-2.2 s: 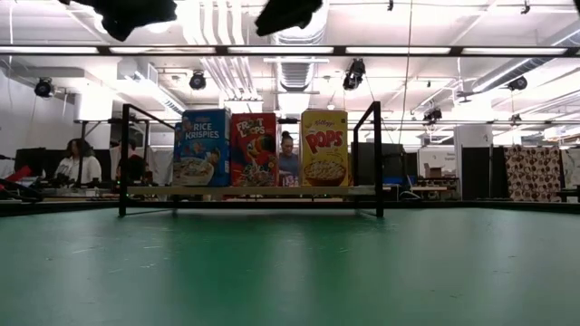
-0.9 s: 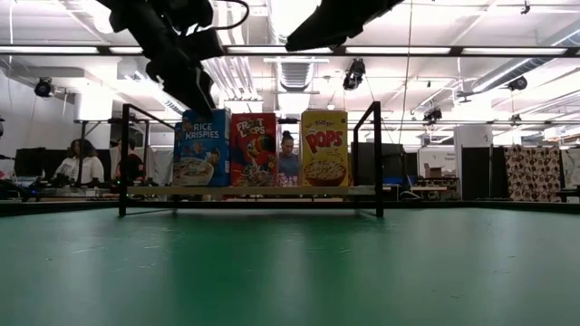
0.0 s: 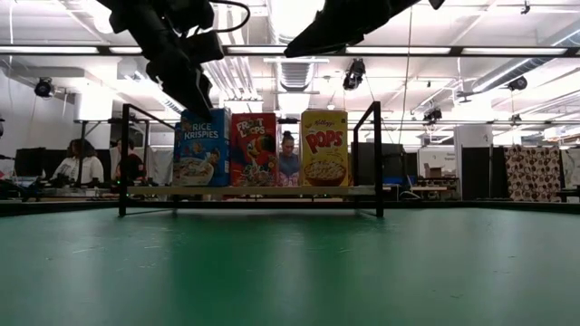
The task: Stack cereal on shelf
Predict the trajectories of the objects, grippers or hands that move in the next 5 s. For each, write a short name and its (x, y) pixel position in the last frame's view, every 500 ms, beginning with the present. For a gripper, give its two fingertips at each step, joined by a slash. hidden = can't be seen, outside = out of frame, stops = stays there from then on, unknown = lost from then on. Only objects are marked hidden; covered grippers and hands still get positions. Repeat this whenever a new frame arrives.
blue Rice Krispies box: (203, 148) (203, 148) (203, 147) (202, 147) (202, 147) (187, 141) (179, 142) (181, 146) (182, 148) stops
robot's left gripper: (215, 121)/(208, 119) (214, 121)/(208, 119) (214, 121)/(208, 119) (214, 121)/(208, 119) (214, 121)/(209, 119) (197, 110)/(191, 109) (187, 117)/(181, 117) (192, 119)/(185, 118) (190, 127)/(183, 126) (194, 123)/(186, 122) (198, 109)/(189, 108)

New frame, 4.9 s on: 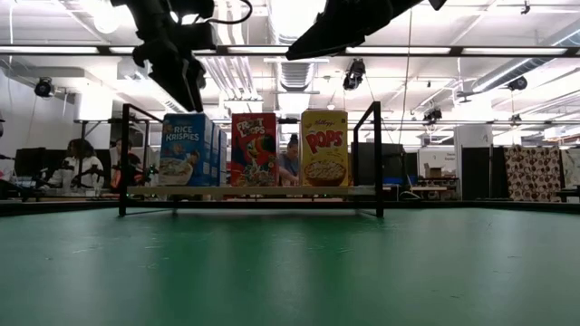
robot's left gripper: (198, 111)/(190, 110) (189, 109)/(179, 107) (198, 64)/(189, 58) (199, 54)/(192, 44) (186, 74)/(179, 64) (175, 74)/(164, 61) (155, 58)/(142, 44) (151, 82)/(138, 71) (153, 87)/(140, 76) (155, 95)/(146, 83) (156, 96)/(146, 84)
robot's right gripper: (291, 51)/(287, 56) (291, 51)/(287, 56) (292, 55)/(288, 58) (298, 73)/(297, 74) (351, 35)/(346, 38) (398, 9)/(390, 13) outside (449, 3)/(441, 8) (458, 16)/(451, 22) (449, 43)/(442, 51) (449, 106)/(441, 109)

